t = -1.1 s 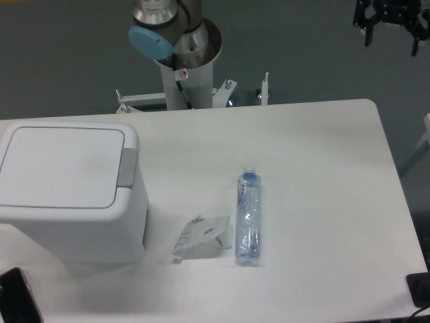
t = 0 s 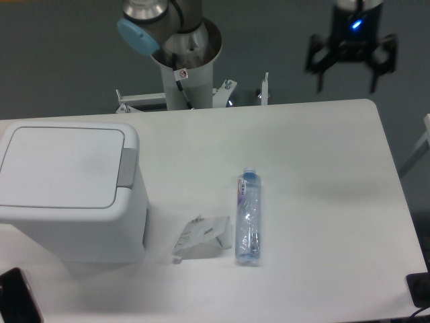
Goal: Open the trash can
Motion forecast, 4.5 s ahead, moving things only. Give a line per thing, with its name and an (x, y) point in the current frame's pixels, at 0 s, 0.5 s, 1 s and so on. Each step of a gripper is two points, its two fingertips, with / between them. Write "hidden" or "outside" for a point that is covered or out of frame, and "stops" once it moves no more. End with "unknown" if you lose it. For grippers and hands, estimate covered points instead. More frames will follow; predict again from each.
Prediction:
white trash can lid: (62, 168) (62, 168) (62, 168) (62, 168) (62, 168) (62, 168) (62, 168) (62, 168) (41, 155) (9, 137)
gripper: (383, 79)/(335, 78) (294, 143)/(245, 147) (256, 156)/(207, 156) (208, 165)/(160, 164) (188, 175)/(139, 171) (178, 177)/(129, 173) stops

